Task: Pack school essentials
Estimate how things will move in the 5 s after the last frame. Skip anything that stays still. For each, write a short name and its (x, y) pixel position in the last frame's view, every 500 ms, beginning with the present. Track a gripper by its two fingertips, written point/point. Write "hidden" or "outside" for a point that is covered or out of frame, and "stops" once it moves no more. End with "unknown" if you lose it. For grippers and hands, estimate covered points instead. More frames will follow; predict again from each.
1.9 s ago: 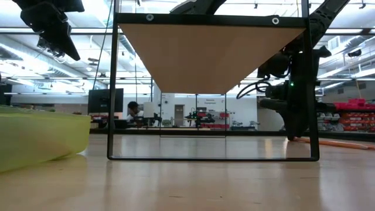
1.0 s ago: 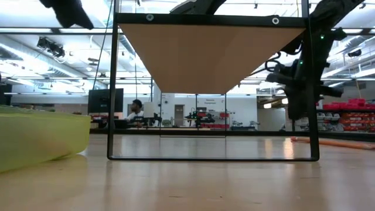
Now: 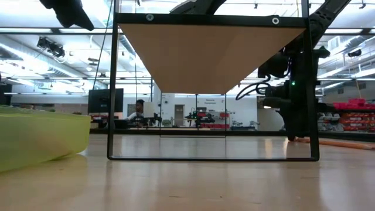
orange pencil: (329, 143) (329, 142) (328, 136) (315, 101) (268, 47) (239, 18) hidden hidden hidden hidden hidden
robot's left gripper: (93, 29)/(93, 28) (92, 31)/(91, 29) (92, 31)/(91, 29) (118, 9)/(117, 6) (159, 4)/outside outside (188, 4)/outside (195, 6)/outside (197, 2)/outside outside outside
robot's right gripper: (289, 142)/(297, 142) (289, 142)/(292, 142) (289, 137)/(291, 137) (276, 98)/(278, 99) (249, 40)/(251, 42) (232, 2)/(233, 5) outside outside outside outside outside

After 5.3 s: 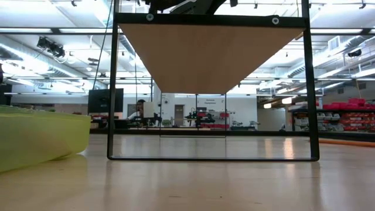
orange pencil: hidden hidden (126, 10) (60, 23) (34, 58) (29, 101) (35, 142) stops
robot's left gripper: outside (174, 5)/(174, 2) (141, 22)/(142, 19) (74, 32)/(77, 29) outside/(2, 45) outside outside outside outside outside outside
robot's right gripper: outside outside outside outside outside/(238, 3) outside (246, 13)/(250, 20) (262, 70)/(268, 75) (289, 114)/(299, 118) (311, 139)/(322, 142) (320, 147)/(328, 147)

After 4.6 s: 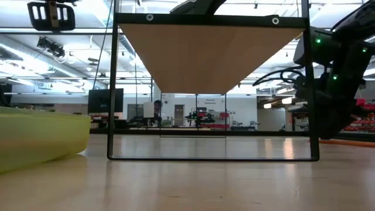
orange pencil: (347, 143) (347, 143) (347, 143) (339, 116) (315, 82) (268, 40) (232, 11) (233, 1) (234, 3) (236, 4) hidden
robot's left gripper: outside outside outside outside outside outside (211, 10)/outside (238, 8)/outside (243, 4)/outside (243, 6)/(244, 3) (228, 14)/(230, 12)
robot's right gripper: (312, 141)/(323, 144) (322, 147)/(328, 147) (322, 143)/(323, 143) (317, 131)/(318, 132) (277, 79)/(278, 80) (243, 35)/(243, 36) (226, 6)/(227, 7) outside outside outside outside

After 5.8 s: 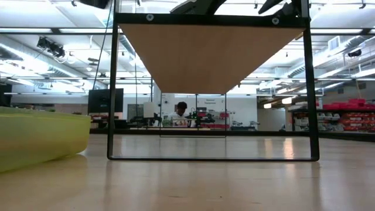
orange pencil: hidden hidden (33, 80) (33, 120) (37, 149) stops
robot's left gripper: outside (35, 8)/(40, 4) outside outside outside (44, 31)/(50, 22) outside outside (143, 16)/(143, 16) (121, 21)/(121, 21) (106, 26)/(106, 26)
robot's right gripper: (259, 13)/(264, 23) (253, 23)/(260, 31) (252, 24)/(258, 31) (251, 24)/(257, 31) (250, 23)/(256, 31) (256, 10)/(260, 18) outside outside outside (280, 12)/(280, 13) (284, 26)/(284, 26)

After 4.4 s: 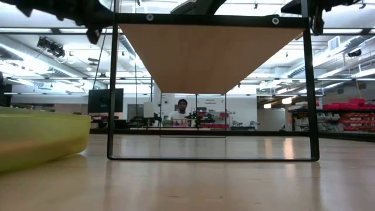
robot's left gripper: (124, 22)/(124, 21) (107, 25)/(107, 25) (101, 33)/(101, 33) (101, 36)/(101, 36) (102, 40)/(102, 40) (102, 44)/(102, 42) (103, 57)/(102, 56) stops
robot's right gripper: (280, 10)/(280, 11) (285, 24)/(285, 24) (278, 42)/(278, 42) (275, 54)/(275, 54) (276, 50)/(276, 50) (277, 72)/(277, 73) (282, 92)/(282, 92) stops

